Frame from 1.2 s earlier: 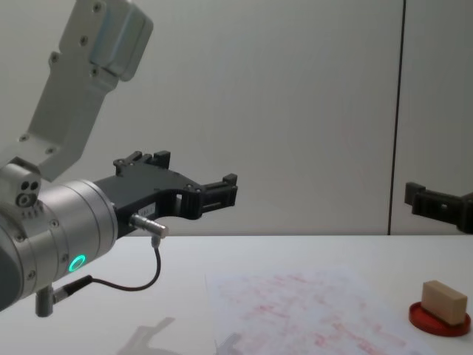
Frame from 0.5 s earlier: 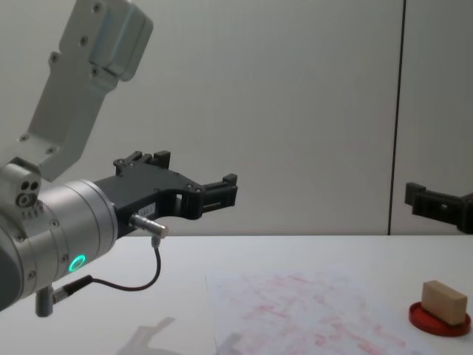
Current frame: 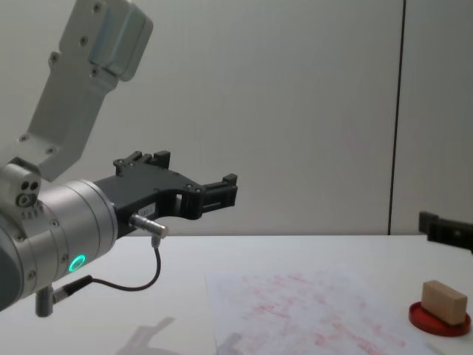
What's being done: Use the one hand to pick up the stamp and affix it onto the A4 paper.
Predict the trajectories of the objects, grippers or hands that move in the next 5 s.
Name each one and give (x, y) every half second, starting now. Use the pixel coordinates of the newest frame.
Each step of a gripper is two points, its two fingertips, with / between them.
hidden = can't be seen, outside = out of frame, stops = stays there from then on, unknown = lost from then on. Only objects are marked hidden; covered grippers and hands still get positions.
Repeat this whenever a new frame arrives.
wooden block stamp: (444, 302) (444, 302) (444, 302) (444, 302) (443, 301) (428, 289) (390, 265) (359, 285) (342, 319) (340, 330) (340, 328)
robot's right gripper: (413, 228)/(472, 217) (423, 269)/outside (415, 297)/(470, 282) (412, 310)/(459, 296) (424, 312)/(447, 305) (425, 300)/(438, 296) (377, 271)/(388, 267) (340, 293)/(352, 288) (330, 330)/(342, 324) (329, 343)/(341, 337) (330, 347)/(341, 340)

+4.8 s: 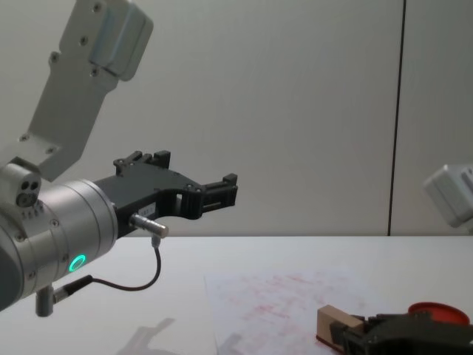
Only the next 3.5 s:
wooden block stamp: (340, 331) (341, 325) (362, 248) (417, 238) (435, 266) (437, 284) (437, 293) (438, 297)
robot's right gripper: (330, 346)/(341, 340) (329, 334)/(341, 328) (350, 255)/(362, 252) (405, 245)/(417, 242) (426, 273)/(438, 270) (424, 292)/(436, 289) (425, 302)/(437, 299) (412, 304)/(446, 293)

